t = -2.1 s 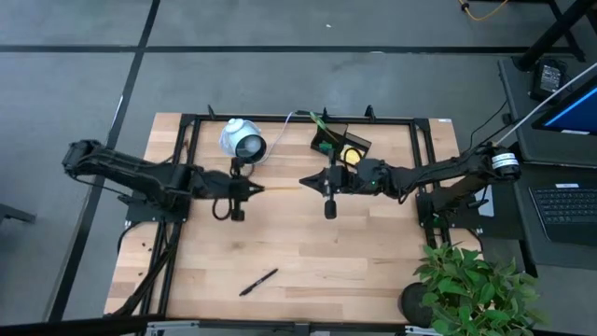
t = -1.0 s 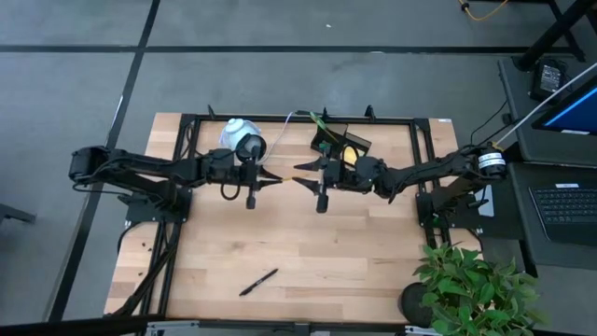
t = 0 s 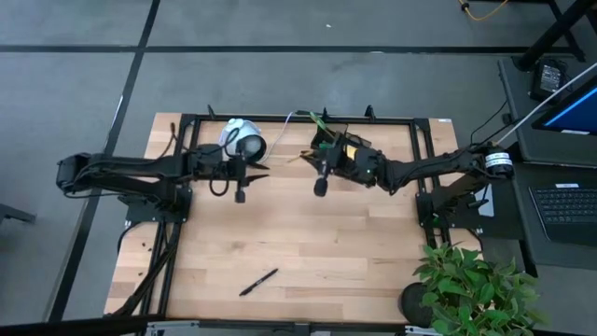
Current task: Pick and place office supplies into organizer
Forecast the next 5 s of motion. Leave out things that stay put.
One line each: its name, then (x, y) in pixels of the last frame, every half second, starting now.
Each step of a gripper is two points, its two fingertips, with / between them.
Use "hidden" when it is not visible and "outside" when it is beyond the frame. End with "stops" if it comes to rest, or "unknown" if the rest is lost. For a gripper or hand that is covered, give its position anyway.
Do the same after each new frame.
yellow pencil: (302, 156) (317, 141) hidden (338, 125) (334, 129) (332, 130) stops
robot's left gripper: (270, 170)/(270, 175) (262, 173)/(262, 173) (263, 173)/(263, 173) (264, 173)/(264, 173) (264, 173)/(264, 173) (264, 173)/(264, 173) (264, 173)/(264, 173) (262, 176)/(262, 176) (250, 199)/(250, 199) (249, 238)/(249, 238) (253, 276)/(253, 276)
robot's right gripper: (300, 155)/(300, 154) (316, 132)/(317, 131) (336, 116)/(337, 115) (340, 114)/(341, 113) (337, 121)/(338, 120) (335, 122)/(340, 119) (330, 111)/(335, 107) (318, 121)/(321, 117) (307, 155)/(307, 155) (306, 193)/(306, 192) (313, 218)/(313, 218)

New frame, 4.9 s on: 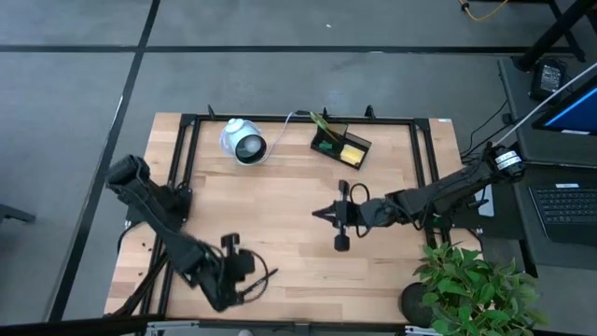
black pen: (258, 282) (258, 282) (258, 282) (258, 282) (258, 282) (259, 278) (261, 267) (262, 257) (263, 246) (263, 234) (263, 223)
robot's left gripper: (251, 268)/(251, 268) (253, 285)/(253, 285) (253, 281)/(255, 288) (252, 280)/(256, 290) (252, 283)/(256, 292) (254, 282)/(257, 290) (253, 286)/(254, 288) (255, 271)/(255, 273) (258, 244)/(258, 246) (268, 230)/(268, 232) (274, 221)/(274, 223)
robot's right gripper: (312, 214)/(312, 213) (316, 227)/(316, 226) (316, 229)/(316, 229) (314, 232)/(314, 231) (314, 232)/(314, 231) (314, 232)/(314, 231) (313, 232)/(313, 231) (313, 232)/(313, 231) (312, 232)/(312, 231) (302, 233)/(302, 232) (288, 230)/(288, 218)

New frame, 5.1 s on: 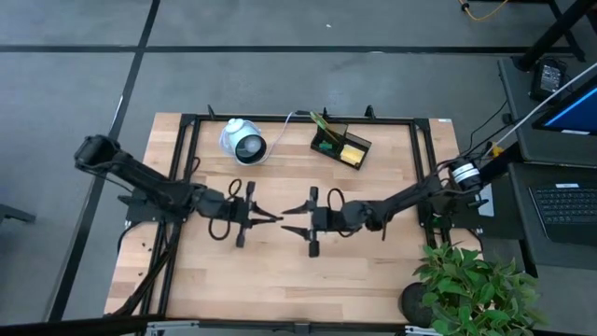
black pen: (263, 220) (264, 213) (267, 203) (276, 184) (303, 157) (319, 141) (336, 125) (337, 125) (336, 126) (332, 128) (330, 130)
robot's left gripper: (276, 219)/(276, 220) (279, 211)/(279, 213) (281, 202)/(280, 205) (271, 177)/(272, 185) (262, 174)/(262, 175) stops
robot's right gripper: (283, 228)/(283, 215) (272, 212)/(273, 202) (272, 200)/(272, 197) (272, 180)/(272, 178) (293, 152)/(294, 149) (318, 121)/(319, 119) (332, 105)/(334, 104) (338, 114)/(340, 113) (340, 116)/(341, 115) (333, 119)/(339, 115) (329, 116)/(336, 111)

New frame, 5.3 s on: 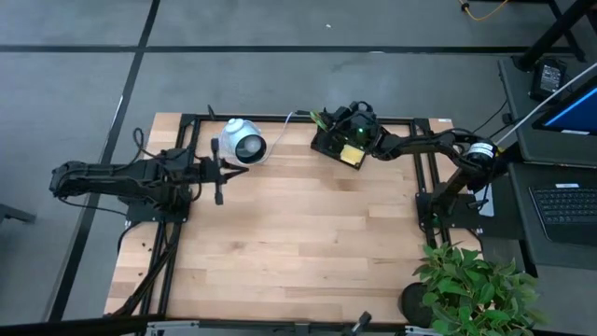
robot's left gripper: (249, 170)/(249, 170) (235, 162)/(235, 162) stops
robot's right gripper: (321, 114)/(321, 113) (293, 122)/(293, 122) (291, 150)/(291, 150) (321, 181)/(321, 181) (354, 183)/(354, 182) (359, 192)/(359, 192) (359, 198)/(359, 197) (362, 201)/(362, 201) (361, 205)/(361, 204) (375, 202)/(375, 201) (376, 200)/(376, 199)

